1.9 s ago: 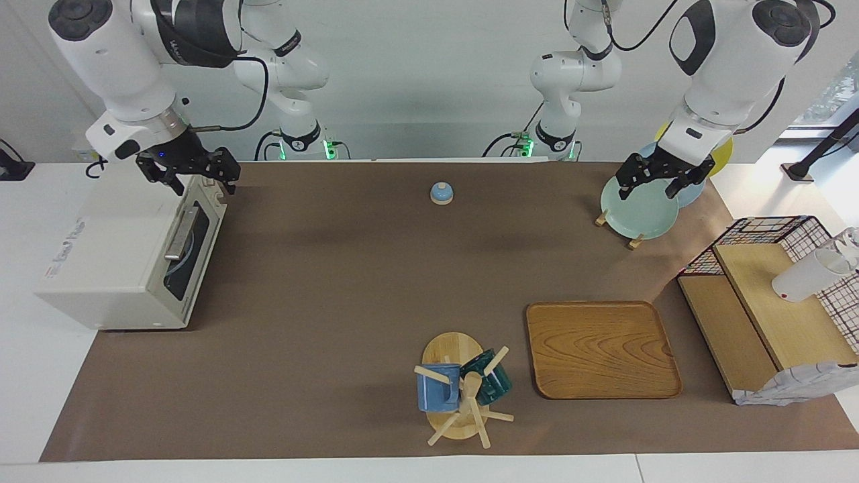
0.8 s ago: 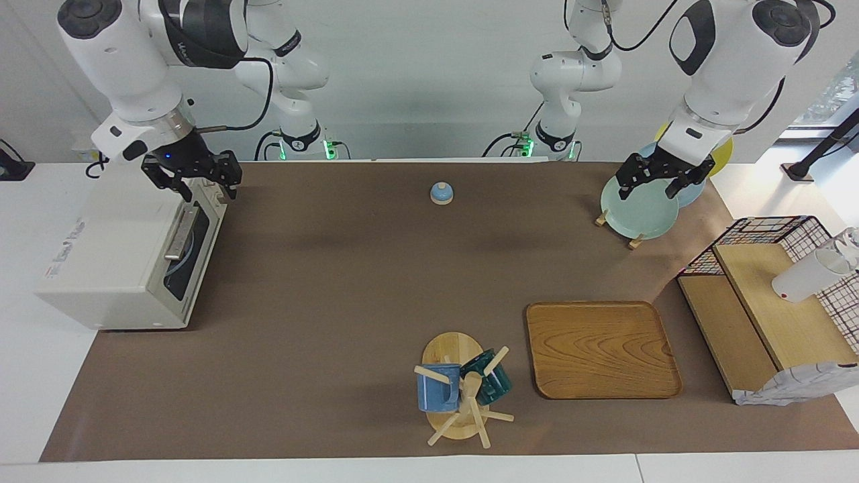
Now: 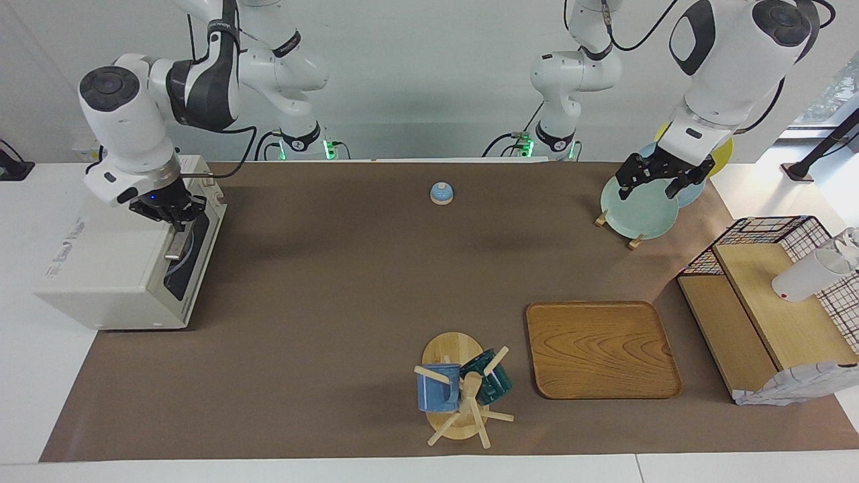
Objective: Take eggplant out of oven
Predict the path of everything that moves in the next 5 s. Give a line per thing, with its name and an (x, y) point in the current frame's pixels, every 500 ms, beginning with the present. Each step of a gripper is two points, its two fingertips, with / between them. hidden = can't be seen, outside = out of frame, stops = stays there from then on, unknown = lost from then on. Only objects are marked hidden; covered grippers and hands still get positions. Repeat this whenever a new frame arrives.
oven door with glass window: (192, 251) (192, 251) (211, 260) (231, 269) stops
light blue plate: (185, 251) (185, 251) (185, 251) (185, 251) (188, 251) (191, 251) (194, 251) (195, 251) (195, 251) (203, 248) (257, 244)
dark purple eggplant: hidden hidden hidden (196, 243) (198, 243) (200, 243) (202, 244) (203, 244) (203, 244) (200, 247) (249, 250)
robot's right gripper: (180, 228)/(180, 228) (180, 233)/(181, 233) (228, 245)/(228, 245) (266, 274)/(267, 274) (273, 282)/(273, 281) (272, 261)/(295, 260) (236, 237)/(266, 238) (224, 236)/(252, 237) (220, 239)/(244, 240) (234, 238)/(235, 238) (297, 231)/(298, 231)

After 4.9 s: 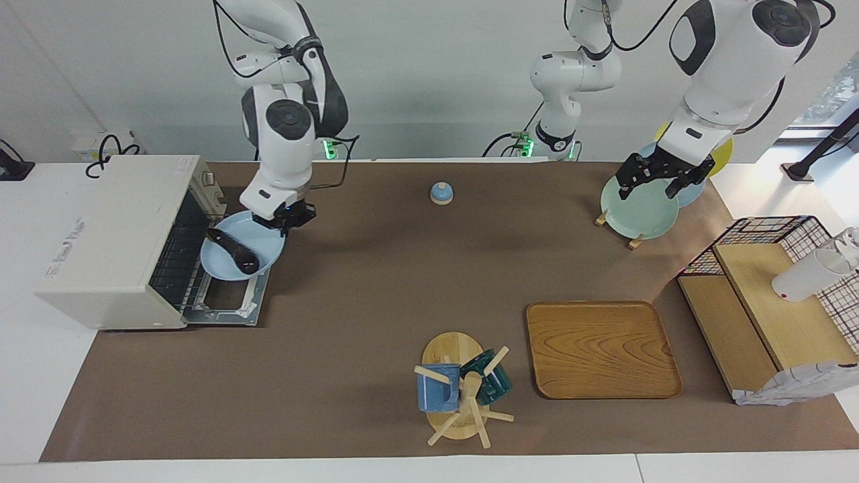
oven door with glass window: (235, 271) (235, 271) (235, 271) (235, 271) (235, 271) (235, 271) (235, 271) (235, 271) (234, 270) (208, 255) (195, 251)
light blue plate: (243, 246) (346, 238) (401, 251) (444, 260) stops
dark purple eggplant: (235, 251) (338, 242) (394, 254) (439, 263) stops
robot's left gripper: (626, 196)/(669, 194) (626, 196)/(669, 194) (626, 196)/(669, 194) (626, 196)/(669, 194) (626, 196)/(669, 194) (625, 196)/(668, 194) (619, 196)/(662, 193) (548, 205)/(586, 196) (464, 246)/(492, 228) (429, 266)/(454, 246) (426, 270)/(449, 252)
robot's right gripper: (283, 234)/(284, 234) (389, 231)/(389, 231) (464, 254)/(465, 254) (478, 257)/(480, 257) (449, 257)/(461, 257) (325, 259)/(325, 259) (282, 265)/(282, 265) (274, 264)/(275, 264) (272, 262)/(272, 262) (225, 237)/(225, 237) (196, 227)/(196, 227)

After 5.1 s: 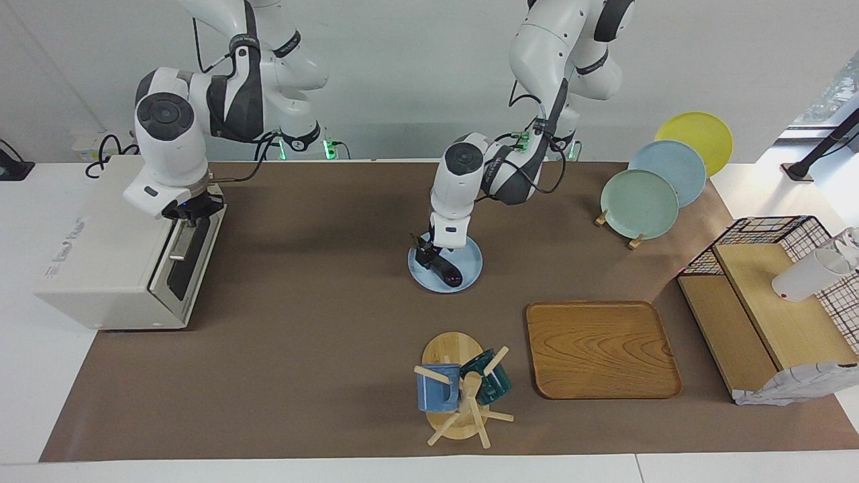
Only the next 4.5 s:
dark purple eggplant: (440, 264) (442, 264) (464, 263) (553, 289) (603, 332) (608, 347) stops
robot's left gripper: (427, 269)/(448, 253) (433, 266)/(441, 260) (454, 265)/(463, 260) (544, 287)/(556, 284) (612, 324)/(624, 323) (602, 342)/(614, 341) (601, 341)/(630, 339) (630, 267)/(675, 262) (638, 207)/(682, 201) (621, 202)/(661, 198)
robot's right gripper: (191, 222)/(191, 222) (189, 185)/(209, 184) (187, 188)/(226, 184) (187, 198)/(235, 192) stops

